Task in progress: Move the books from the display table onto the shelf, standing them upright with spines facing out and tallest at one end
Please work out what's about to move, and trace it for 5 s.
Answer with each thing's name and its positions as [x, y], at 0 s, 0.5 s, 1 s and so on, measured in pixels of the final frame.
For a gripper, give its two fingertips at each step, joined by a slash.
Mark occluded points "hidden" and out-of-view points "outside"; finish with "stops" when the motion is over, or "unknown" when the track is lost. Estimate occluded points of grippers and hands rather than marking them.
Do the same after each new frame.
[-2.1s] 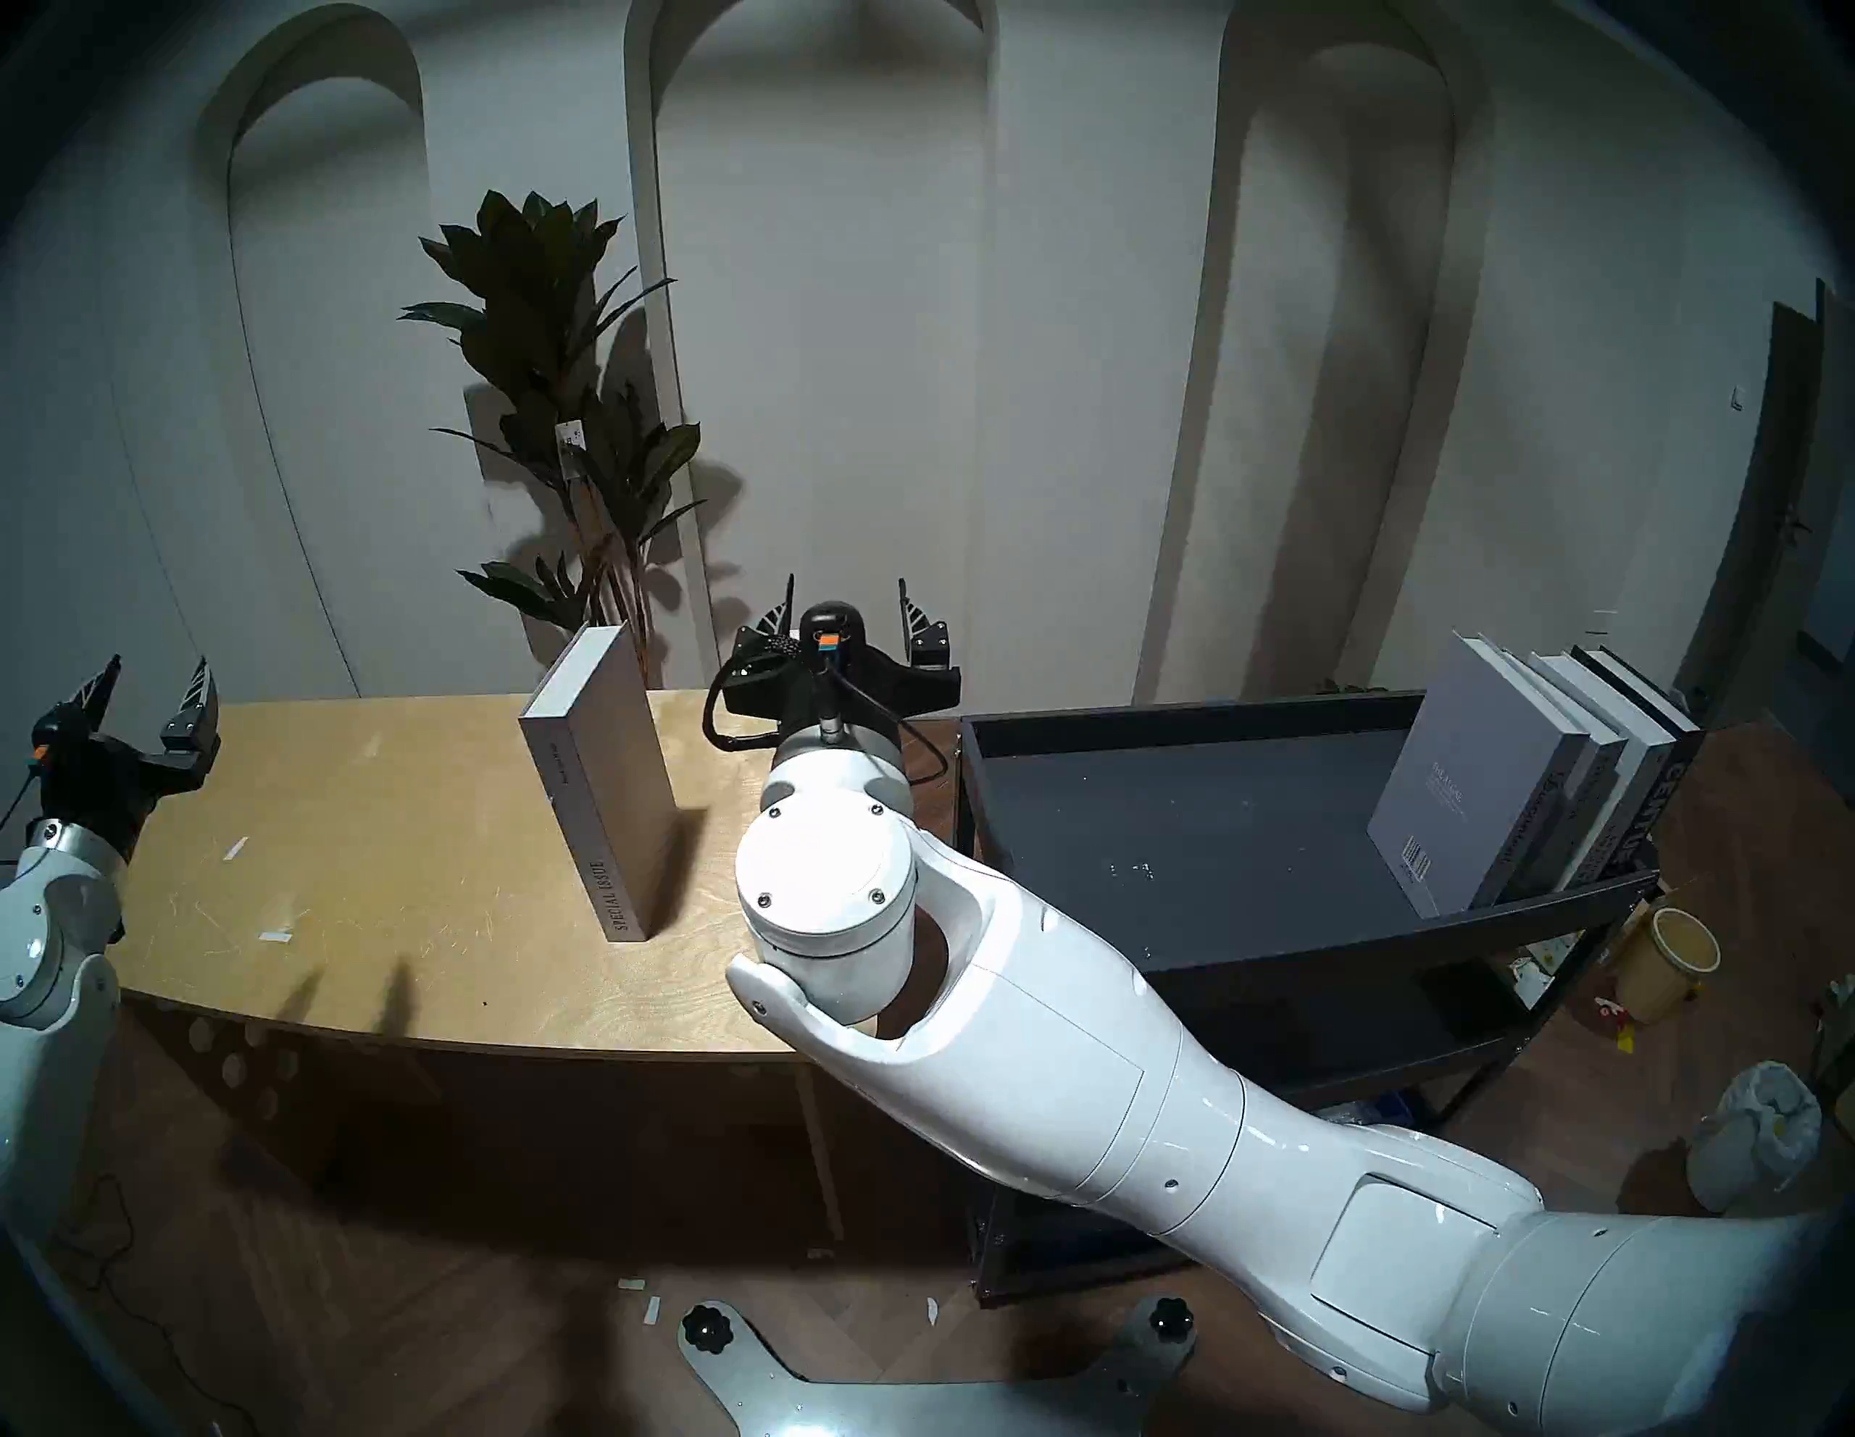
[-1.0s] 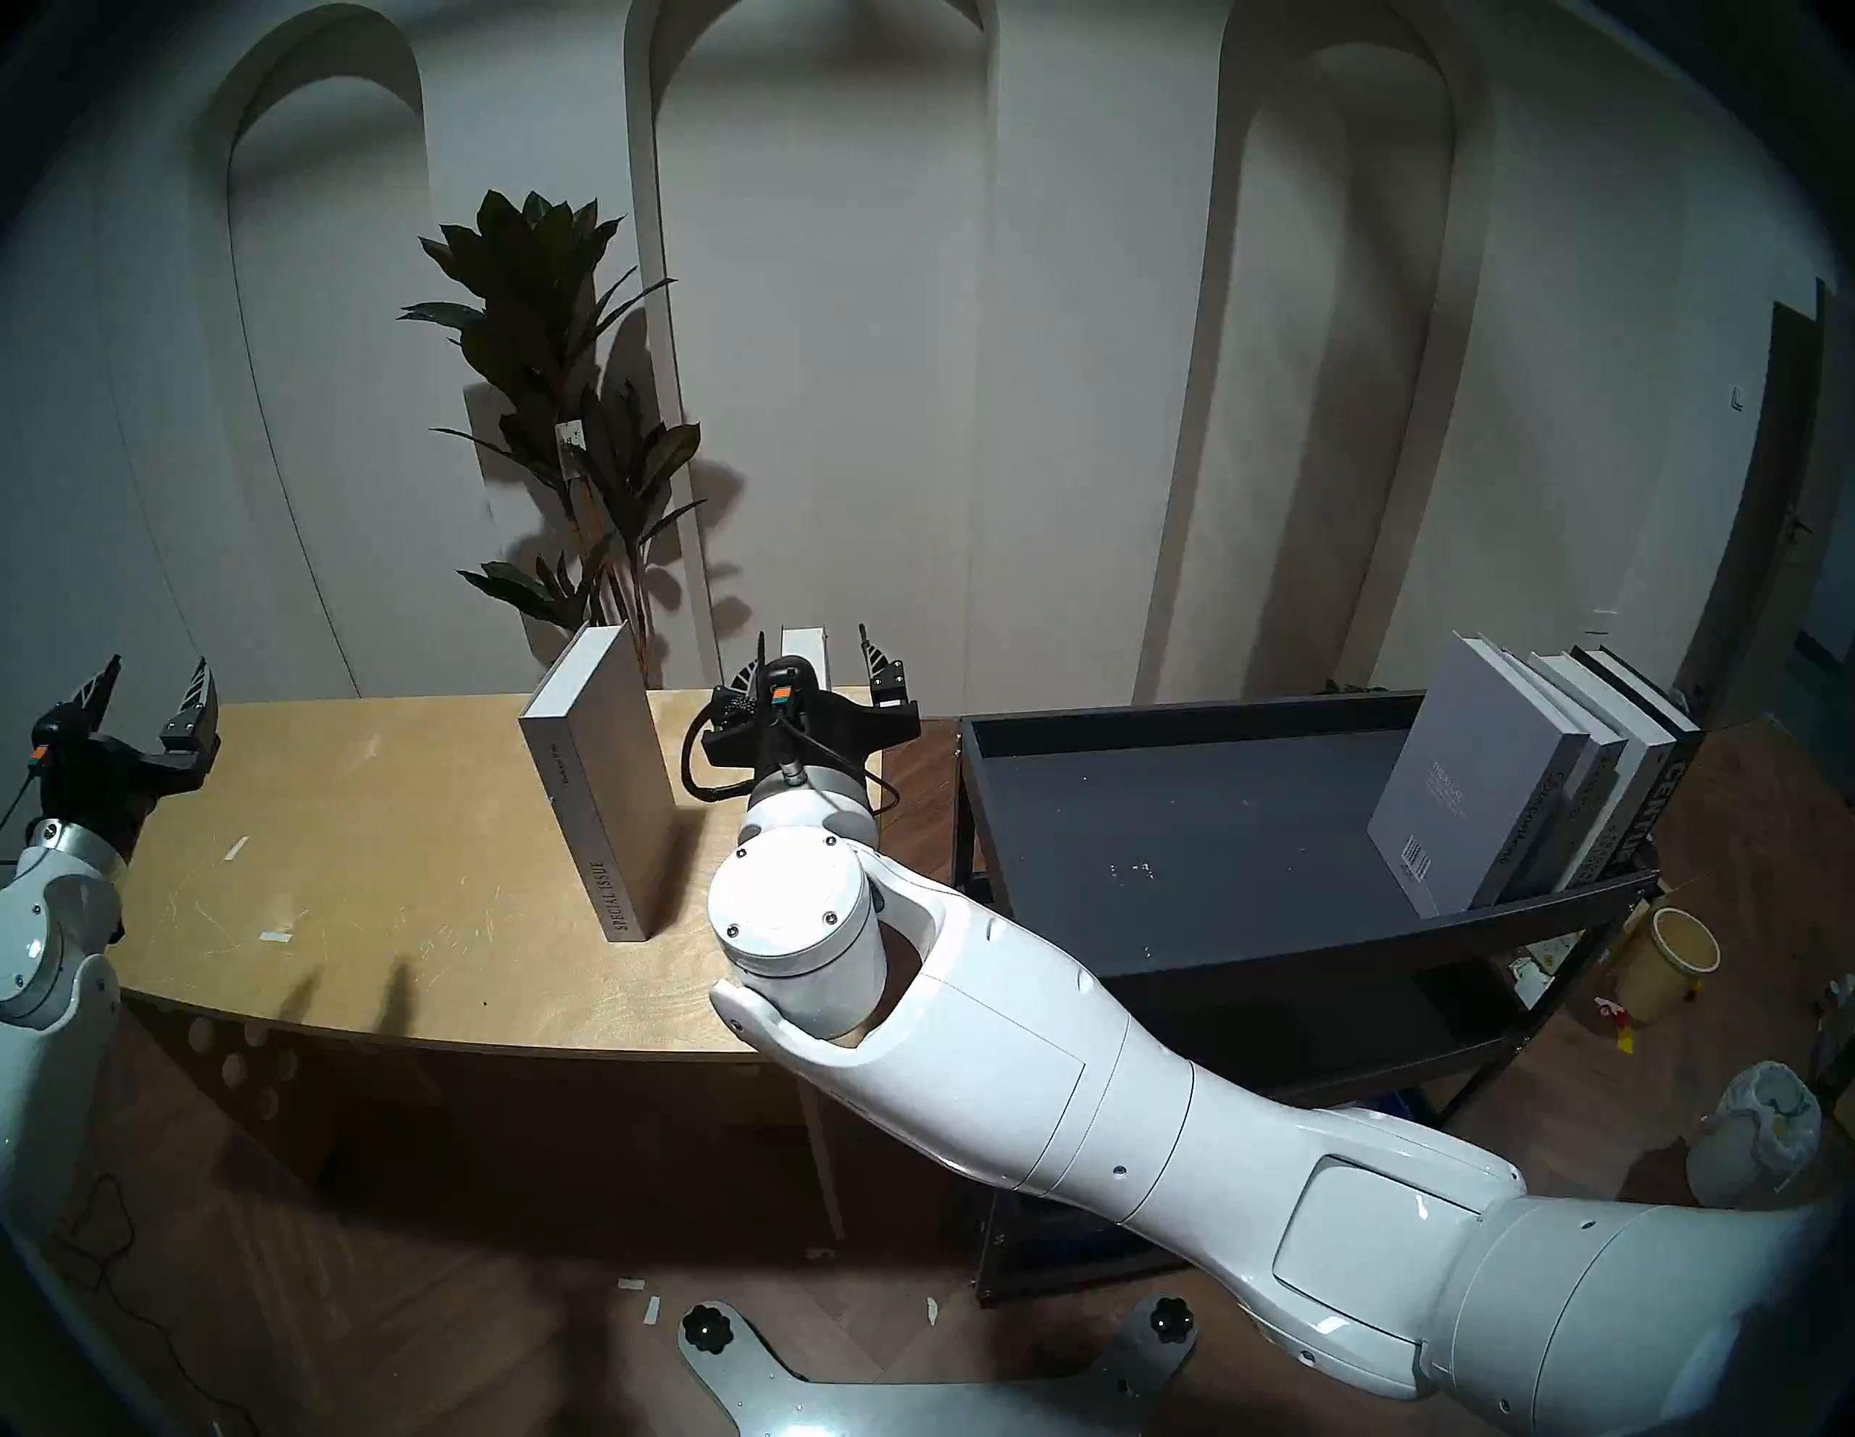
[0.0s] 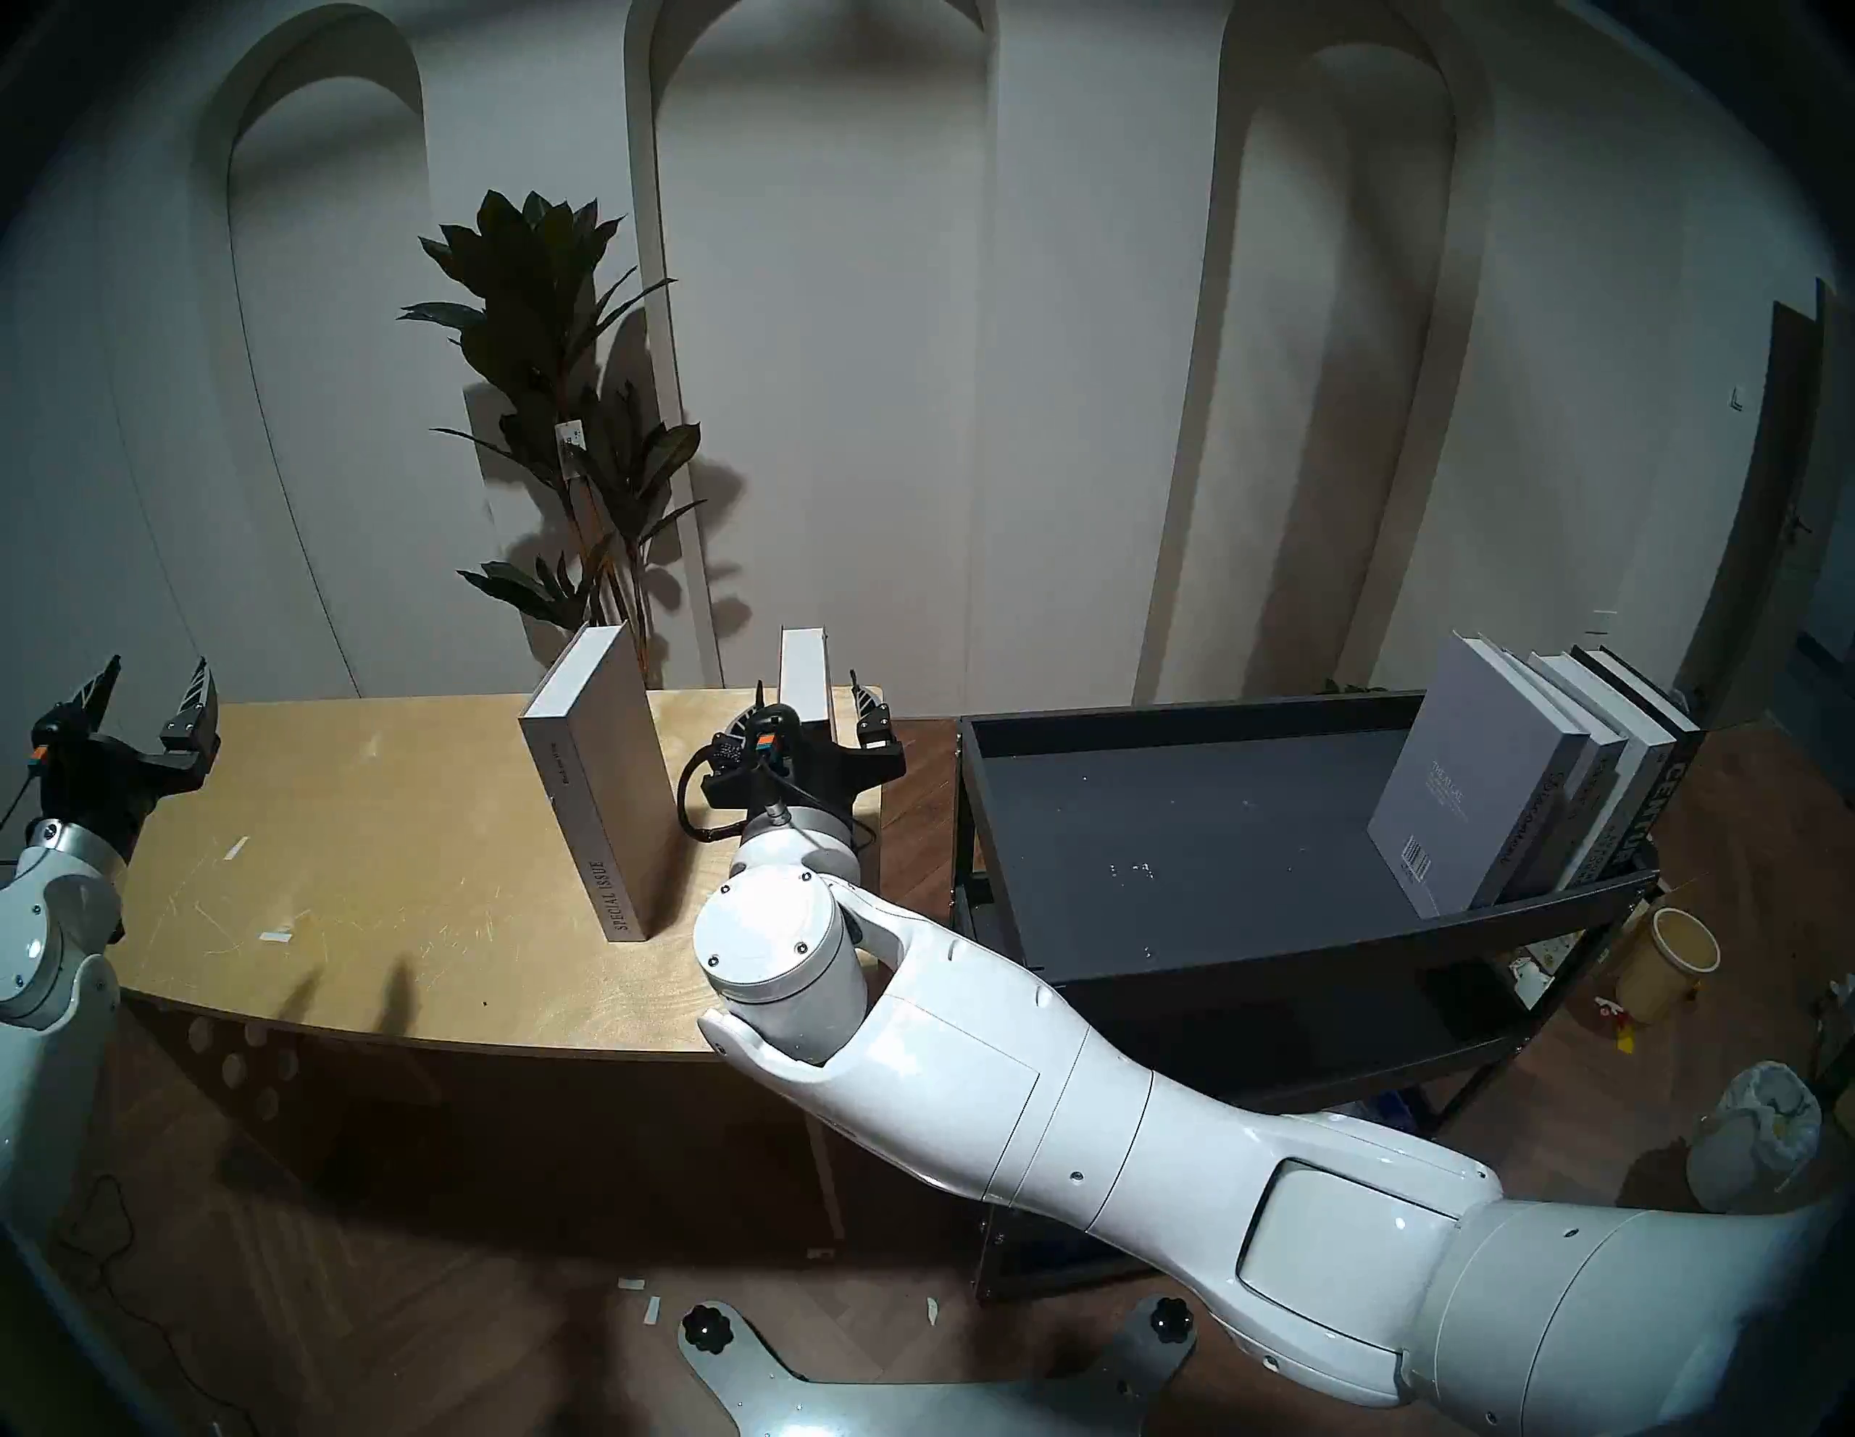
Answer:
brown hardcover book: [812, 776] [817, 755] [823, 734] [856, 700] [930, 646] [986, 617] [1016, 626] [1046, 634] [1115, 622] [1218, 623] [1301, 647]
robot's right gripper: [843, 692]/[752, 708] [835, 704]/[786, 711] [837, 677]/[791, 681] [853, 602]/[802, 603] [922, 533]/[869, 532] [1037, 492]/[983, 489] [1081, 507]/[1027, 506] [1076, 507]/[1025, 510] [1147, 472]/[1095, 476] [1262, 476]/[1210, 480] [1348, 496]/[1299, 502]

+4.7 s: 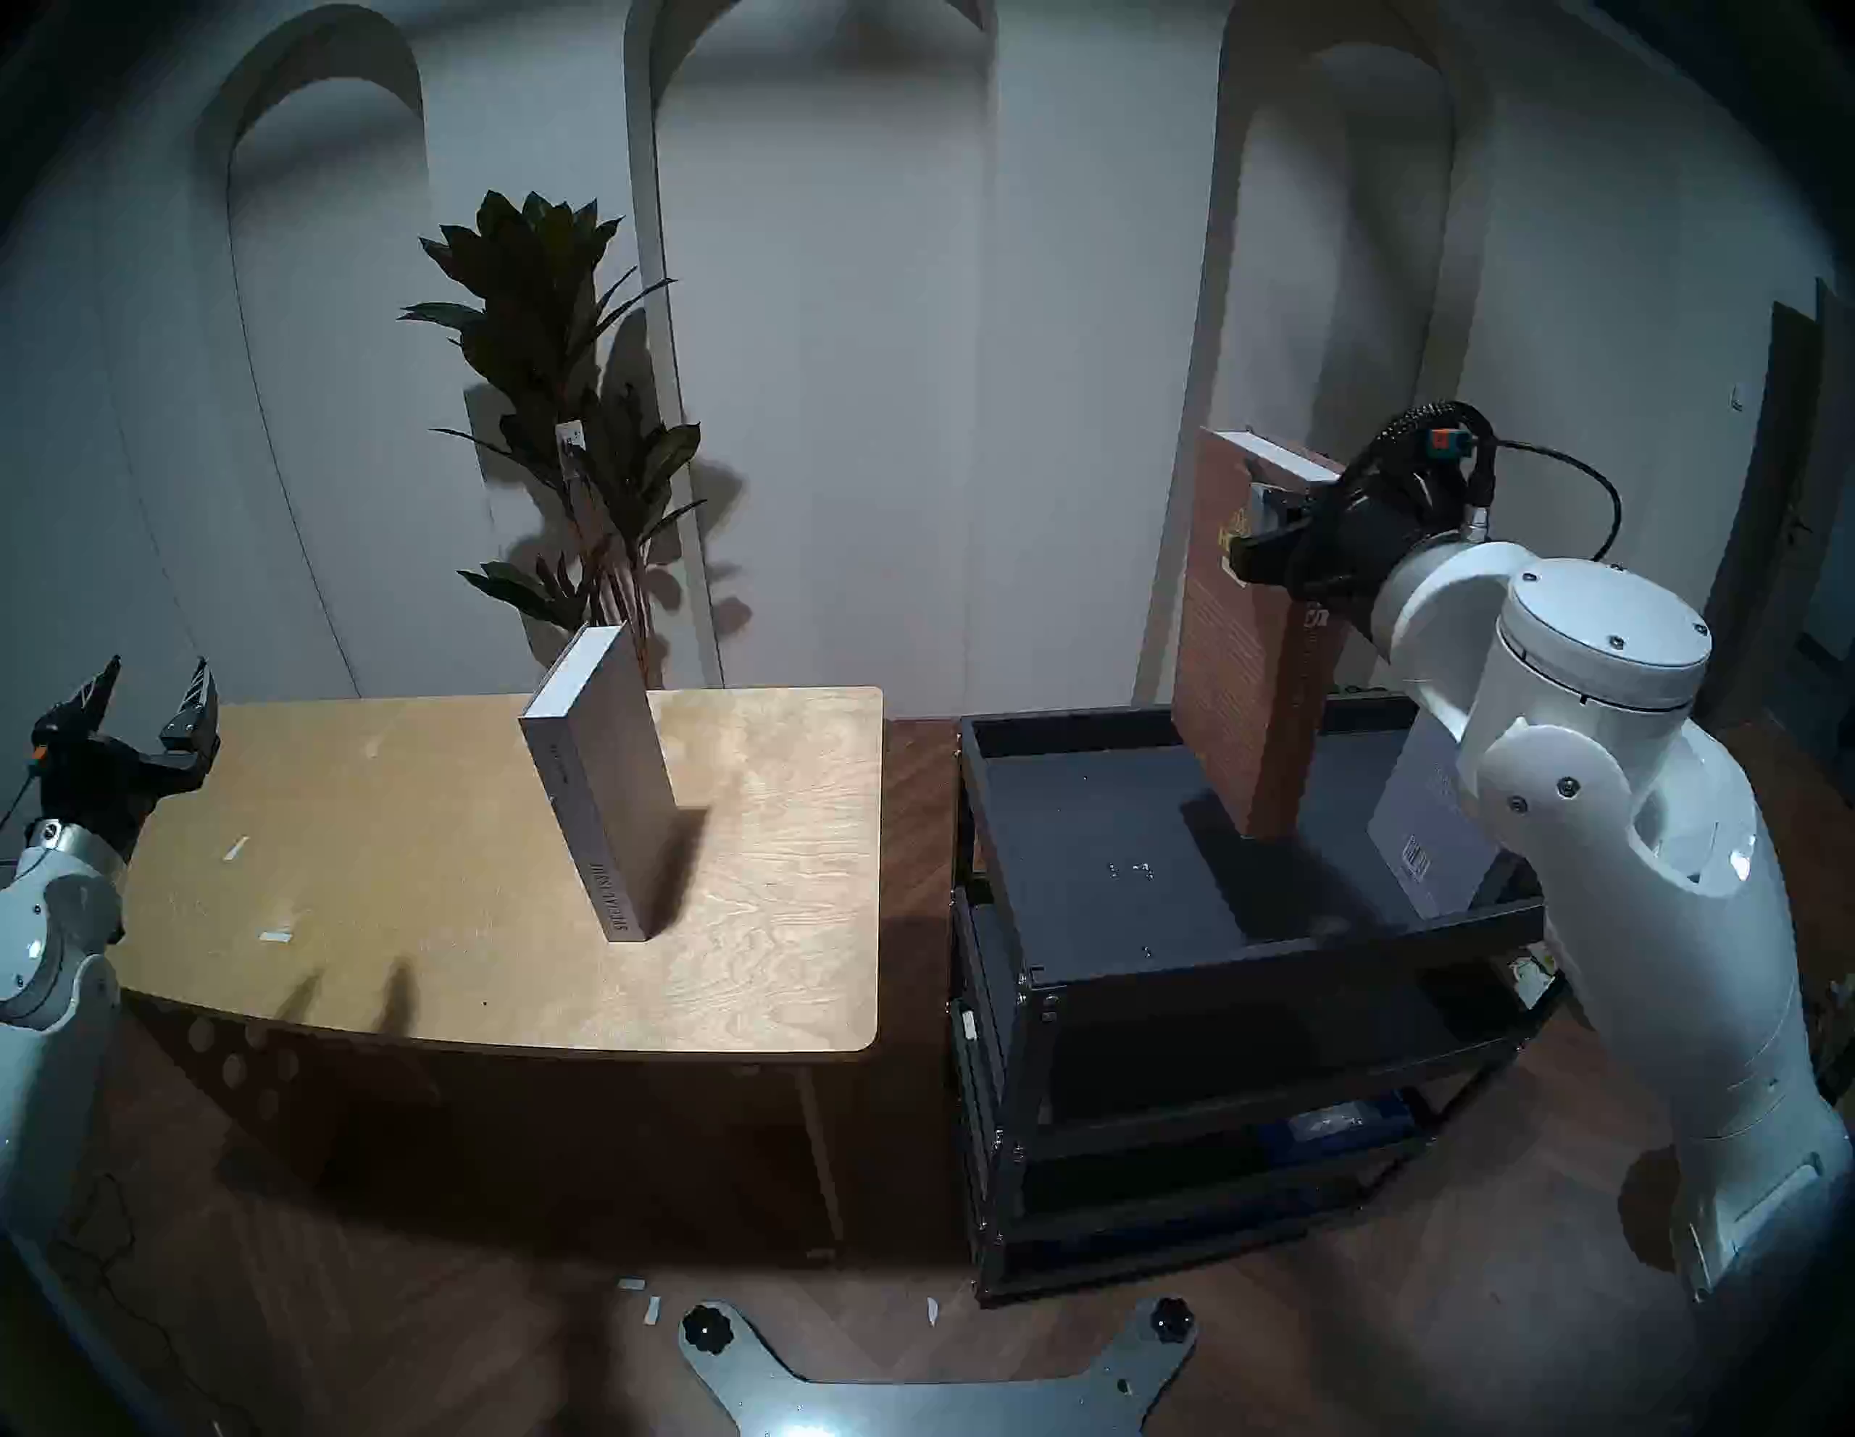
brown hardcover book: [1261, 632] [1327, 658] [1353, 695] [1377, 729] [1392, 753] [1409, 765] [1421, 770] stops
robot's right gripper: [1297, 483]/[1246, 488] [1361, 517]/[1314, 522] [1378, 556]/[1332, 562] [1408, 604]/[1363, 610] [1422, 630]/[1378, 636] [1442, 659]/[1399, 663] [1462, 678]/[1417, 679] [1491, 698]/[1398, 696] [1497, 694]/[1404, 690] [1535, 638]/[1440, 627] [1580, 595]/[1484, 571]

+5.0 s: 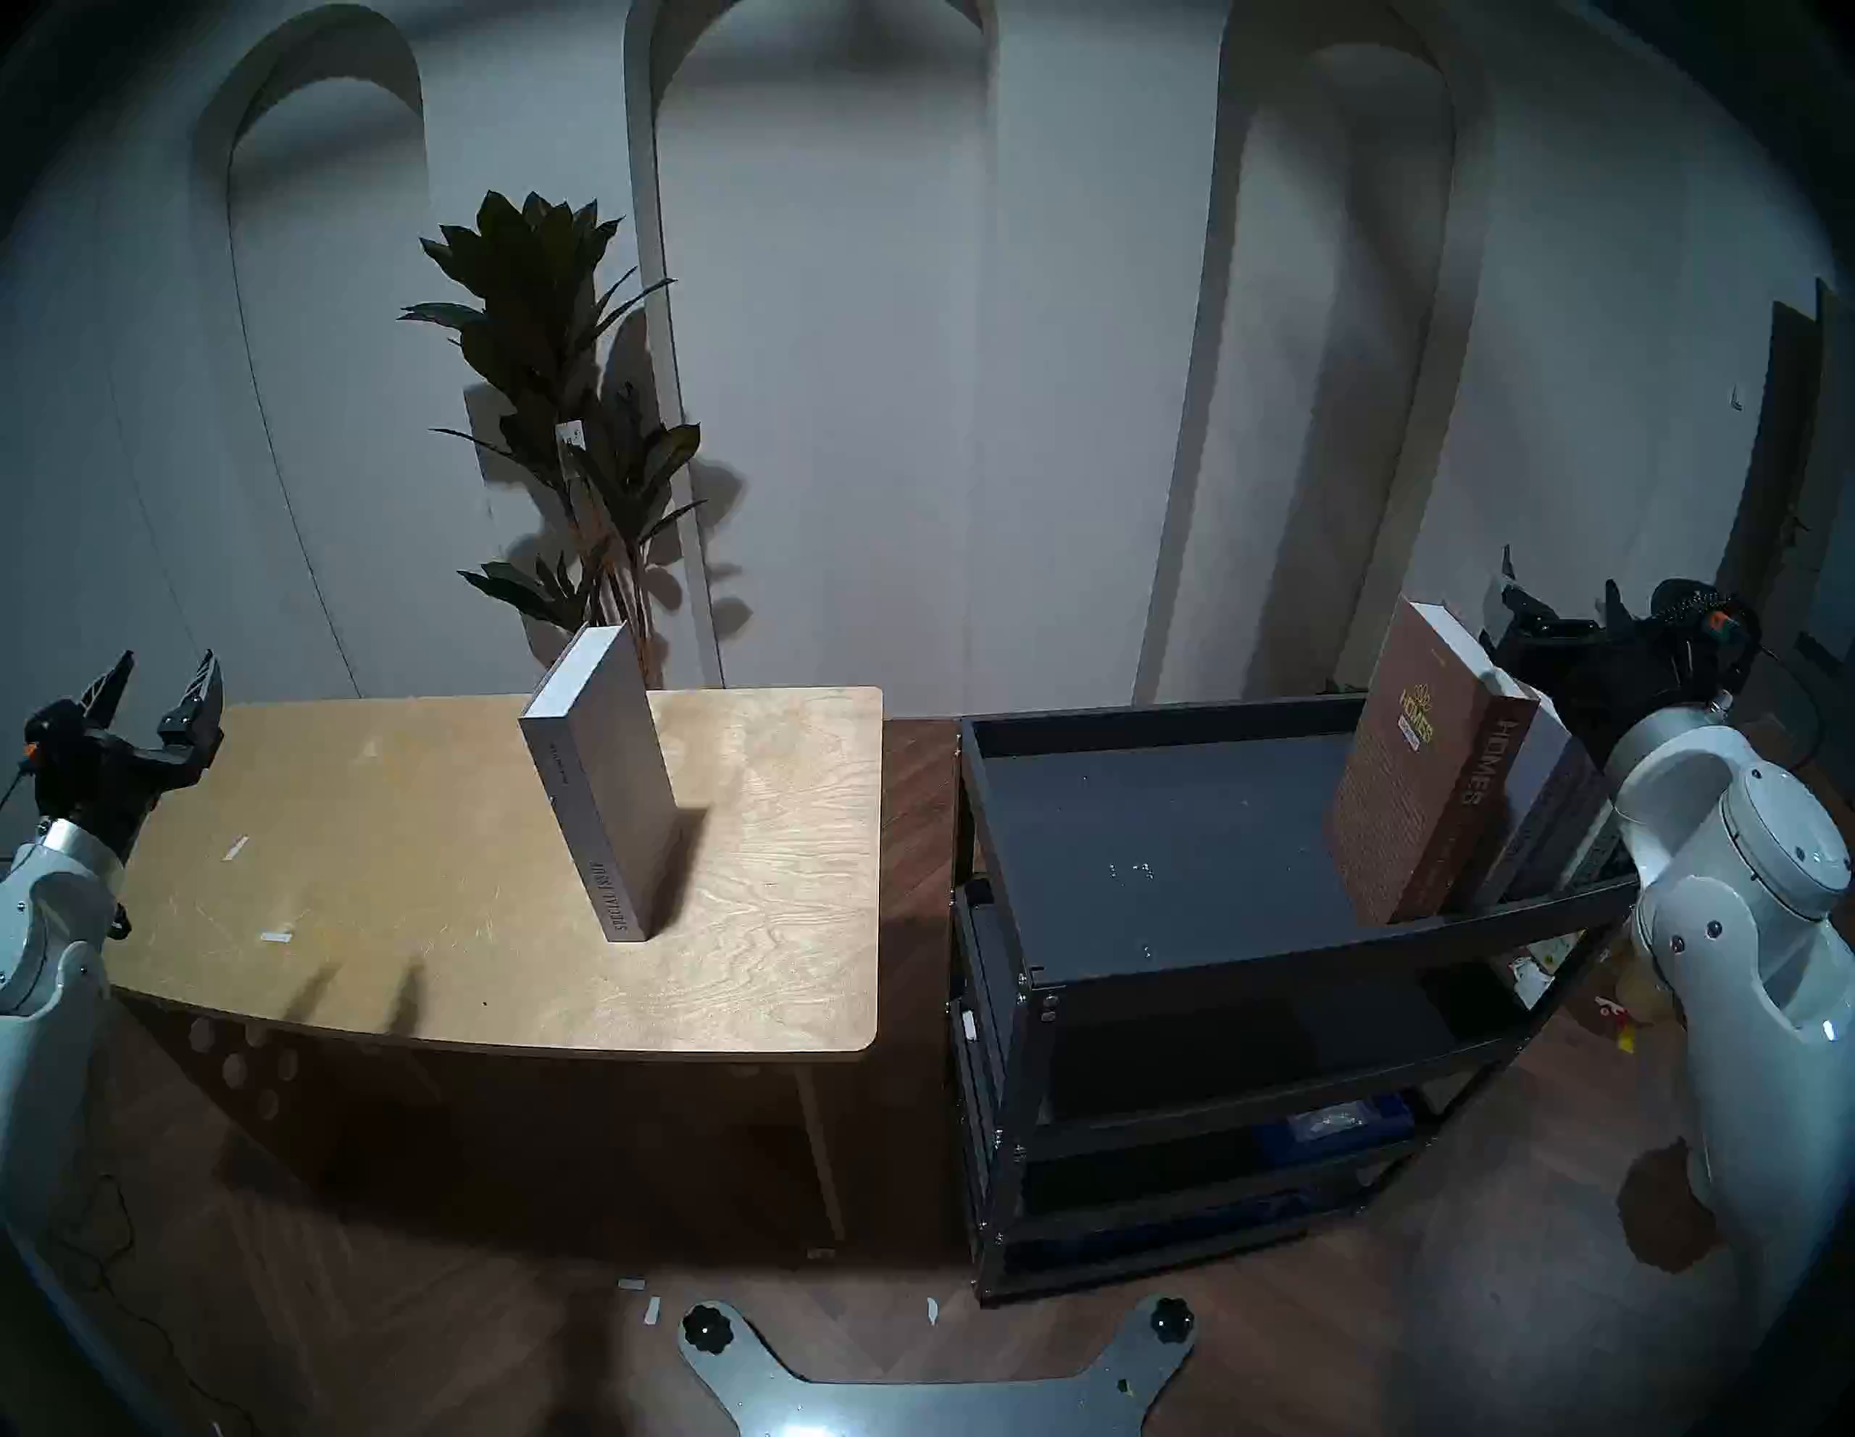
robot's left gripper: [125, 666]/[193, 662] [131, 601]/[189, 584] [187, 620]/[266, 620] [291, 681]/[382, 688] [152, 718]/[233, 707] outside/[96, 702] outside stops
robot's right gripper: [1580, 595]/[1484, 571] [1459, 655]/[1362, 635] [1324, 715]/[1229, 705] [1215, 739]/[1120, 740] [1084, 735]/[986, 737] [949, 742]/[844, 744] [827, 767]/[719, 776] [735, 762]/[624, 780] [659, 744]/[546, 767] [625, 730]/[514, 750] [608, 717]/[498, 725]

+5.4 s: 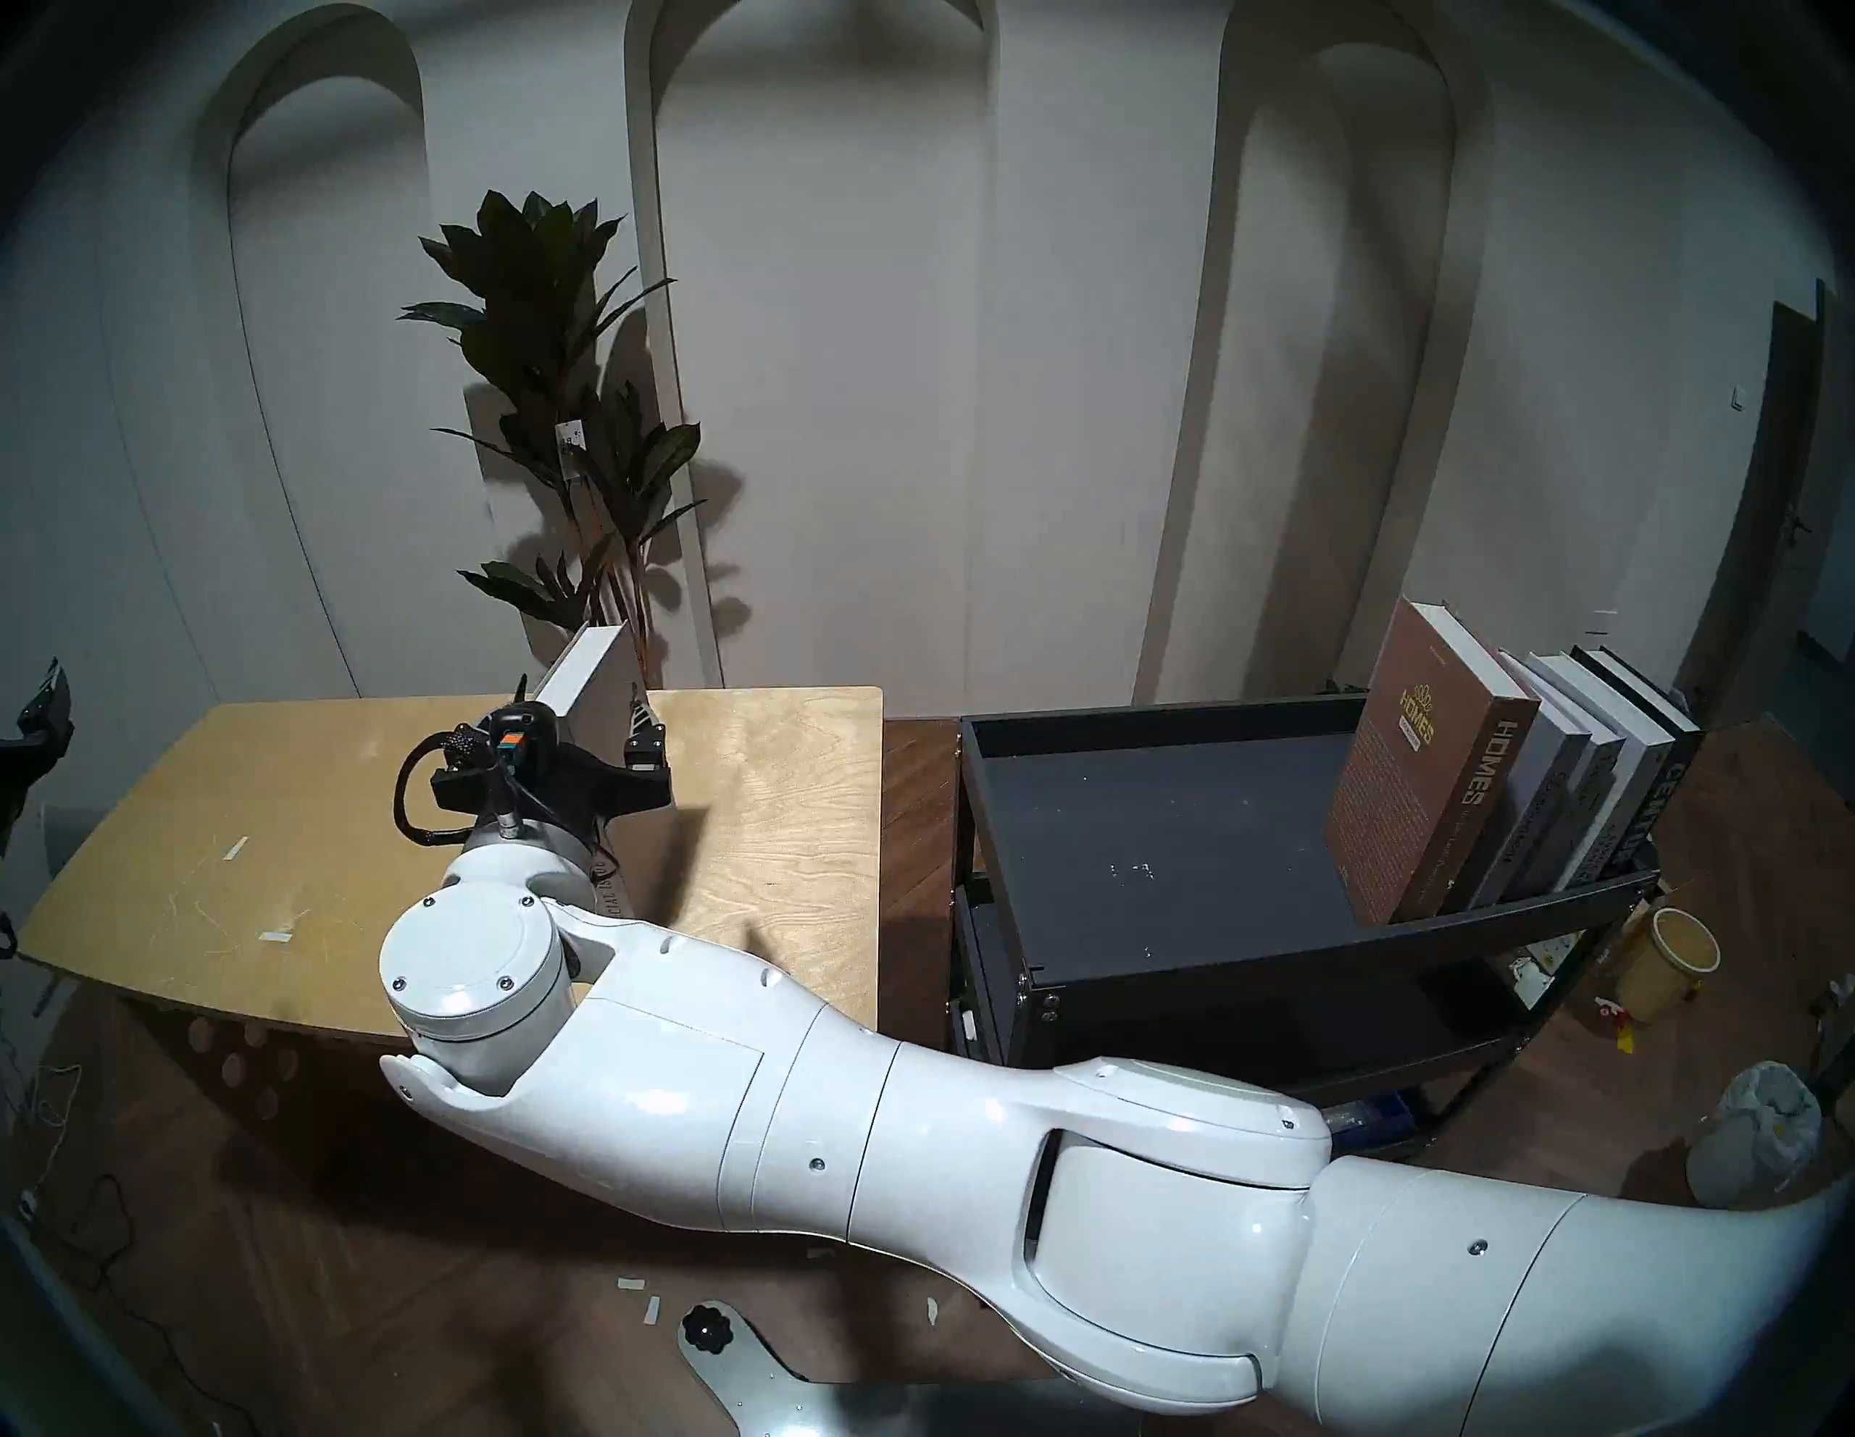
light grey book with portrait cover: [603, 779] [603, 779] [603, 779] [603, 779] [606, 778] [613, 775] [619, 772] [621, 750] [626, 692] [654, 607] [696, 517]
robot's right gripper: [616, 711]/[507, 710] [617, 691]/[508, 686] [592, 671]/[482, 670] [603, 688]/[498, 693] [605, 713]/[503, 723] [617, 733]/[519, 745] [593, 728]/[565, 732] [600, 704]/[571, 707] [615, 645]/[585, 644] [616, 575]/[582, 569] [677, 470]/[640, 461]

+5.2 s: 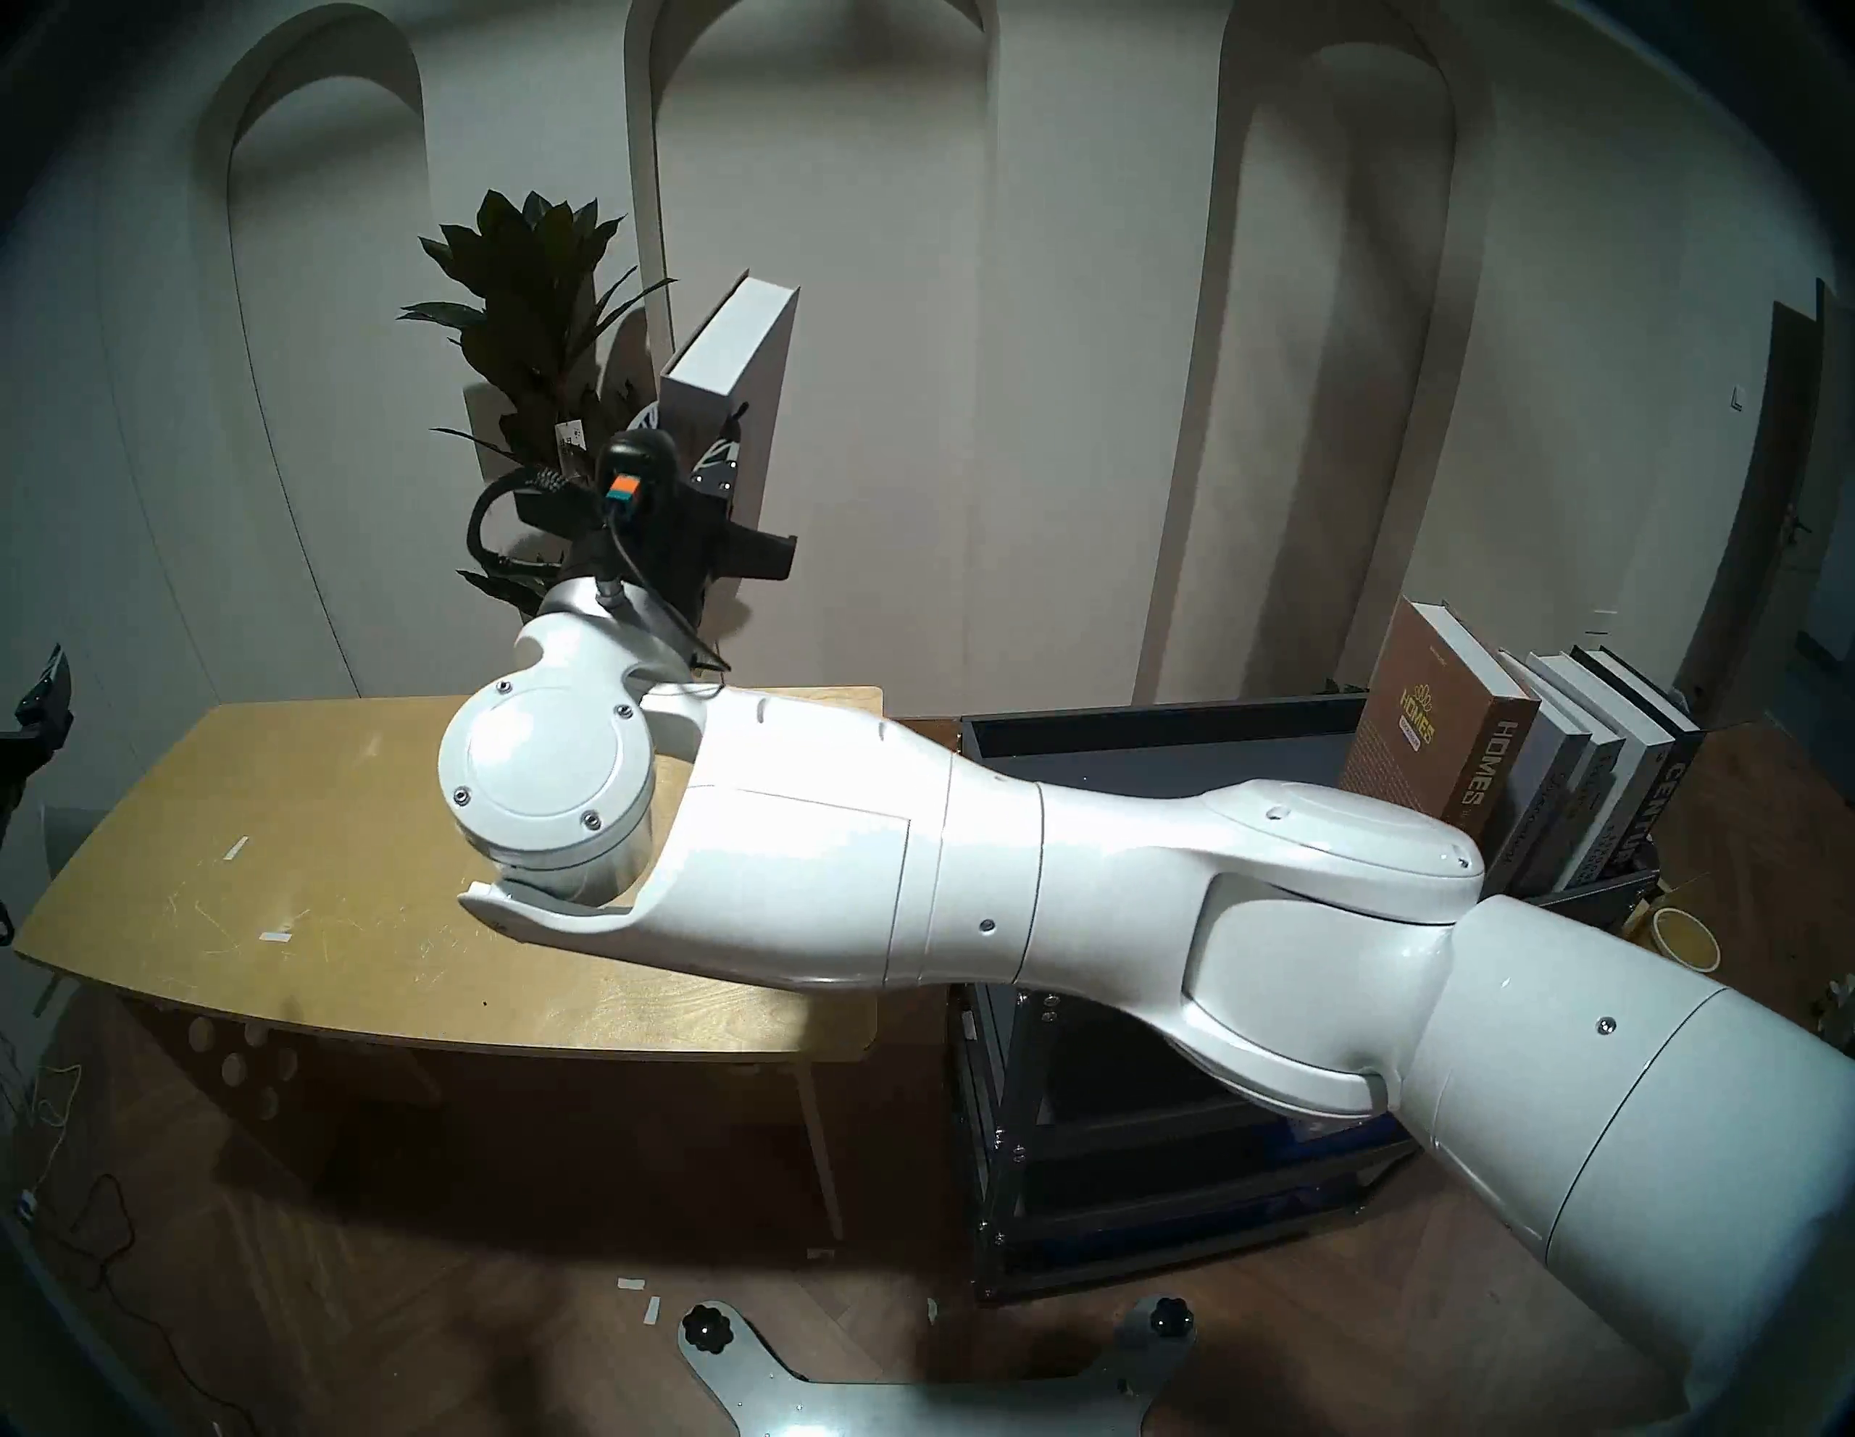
light grey book with portrait cover: [713, 481] [774, 429] [832, 455] [923, 486] [1005, 533] [1071, 577] [1148, 617] [1217, 658] [1246, 706] [1223, 669] [1264, 684]
robot's right gripper: [701, 428]/[664, 418] [764, 363]/[725, 354] [829, 375]/[789, 370] [916, 370]/[876, 368] [1036, 426]/[998, 425] [1083, 453]/[1046, 456] [1138, 486]/[1102, 494] [1236, 524]/[1201, 534] [1300, 584]/[1267, 588] [1270, 558]/[1238, 557] [1306, 579]/[1275, 579]

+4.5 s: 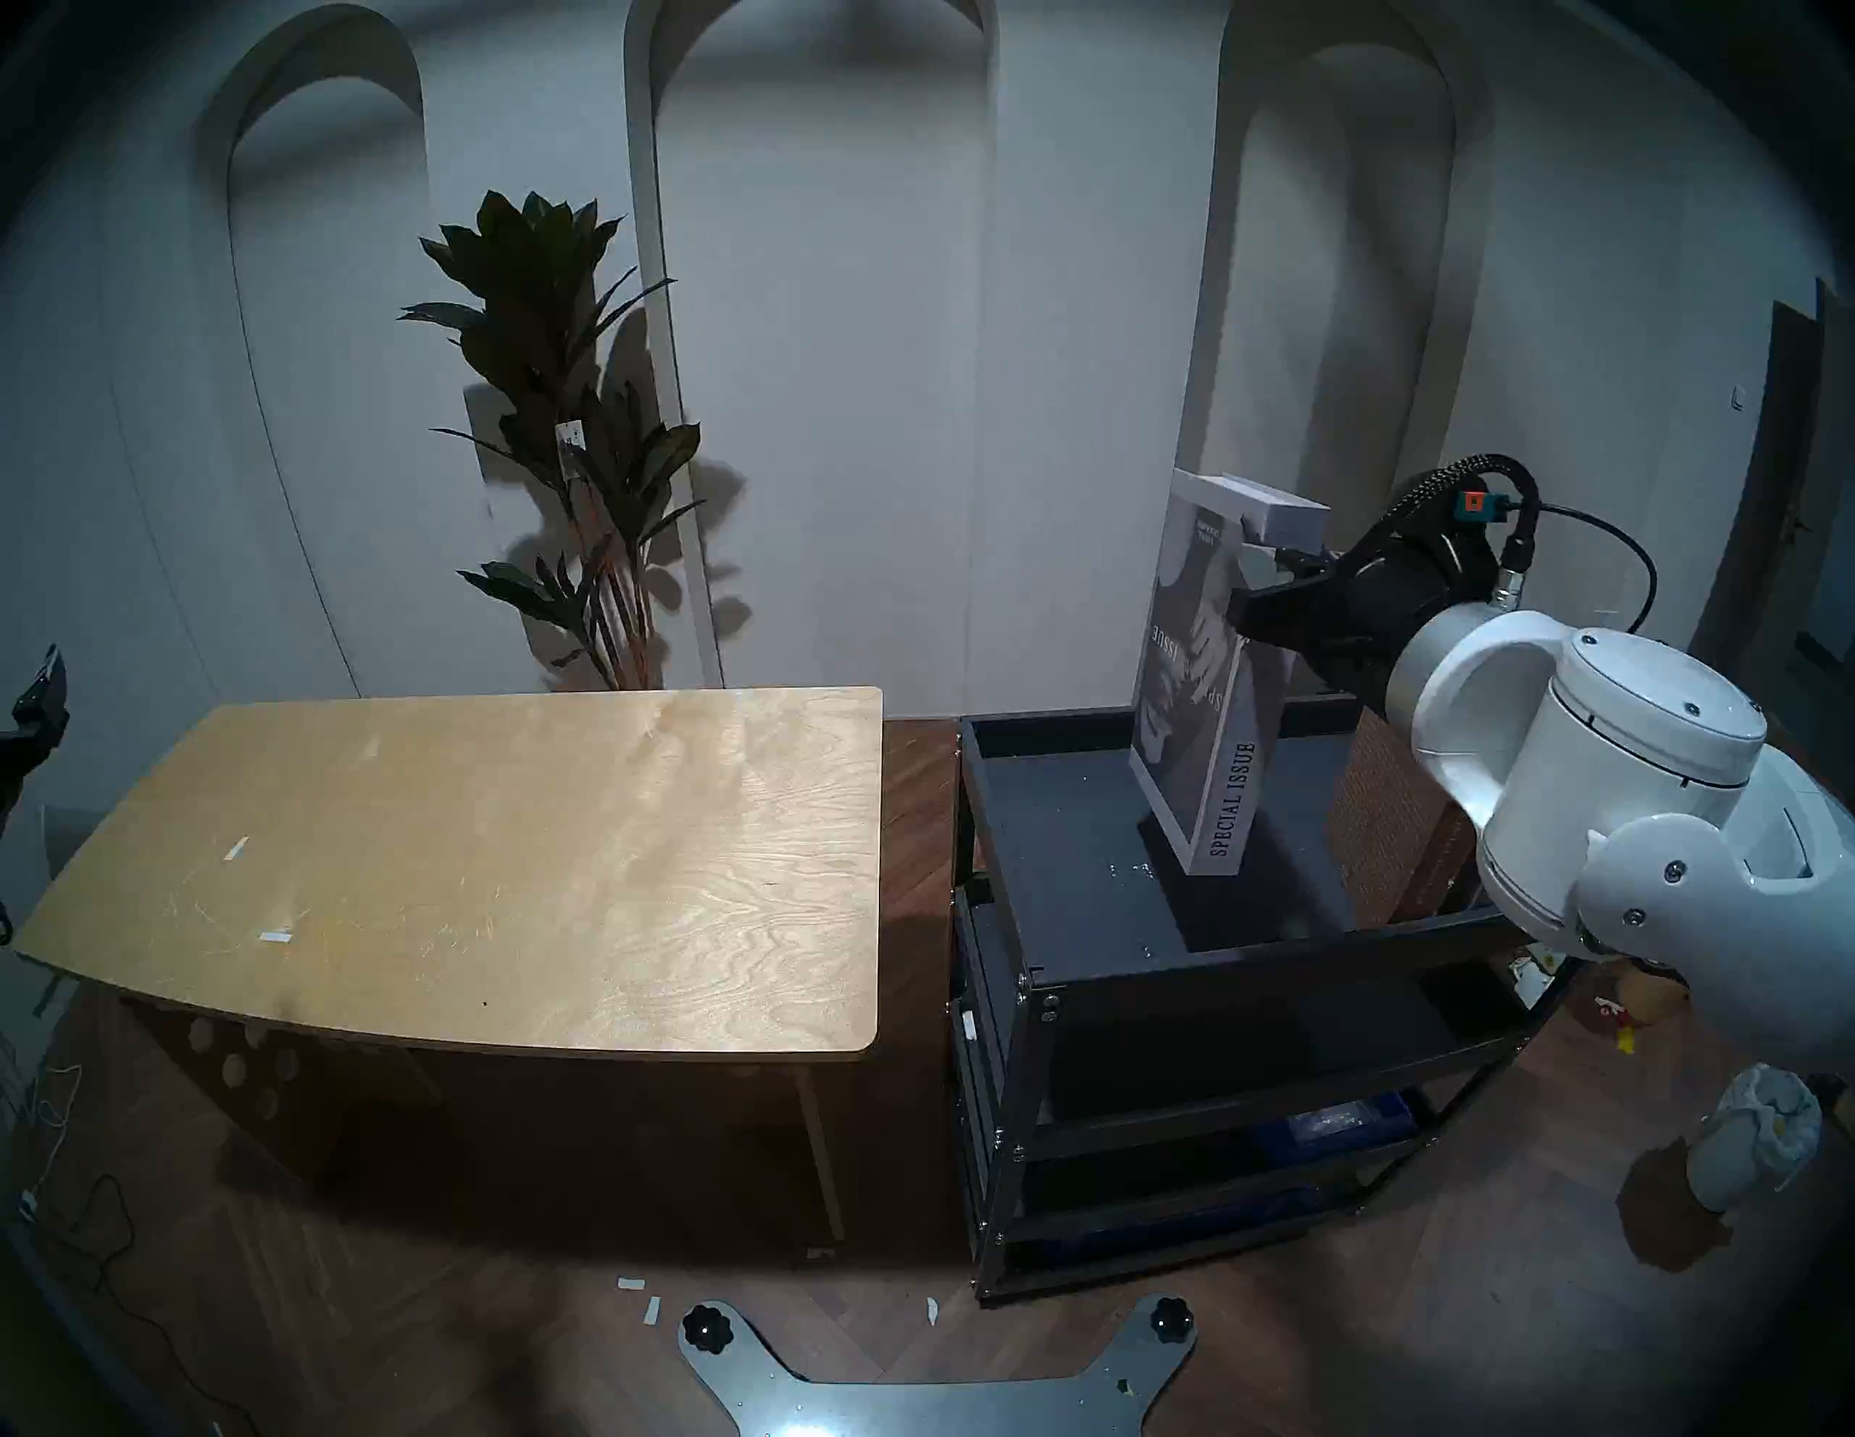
light grey book with portrait cover: [1223, 669] [1264, 684] [1281, 713] [1287, 750] [1297, 758] [1309, 762] [1321, 767] [1332, 771] stops
robot's right gripper: [1270, 558]/[1238, 557] [1306, 579]/[1275, 579] [1320, 611]/[1291, 613] [1320, 680]/[1293, 683] [1339, 701]/[1310, 703] [1356, 691]/[1327, 691] [1366, 700]/[1337, 699] [1373, 701]/[1343, 700] [1392, 697]/[1344, 696] [1417, 700]/[1336, 697] [1493, 626]/[1387, 607]

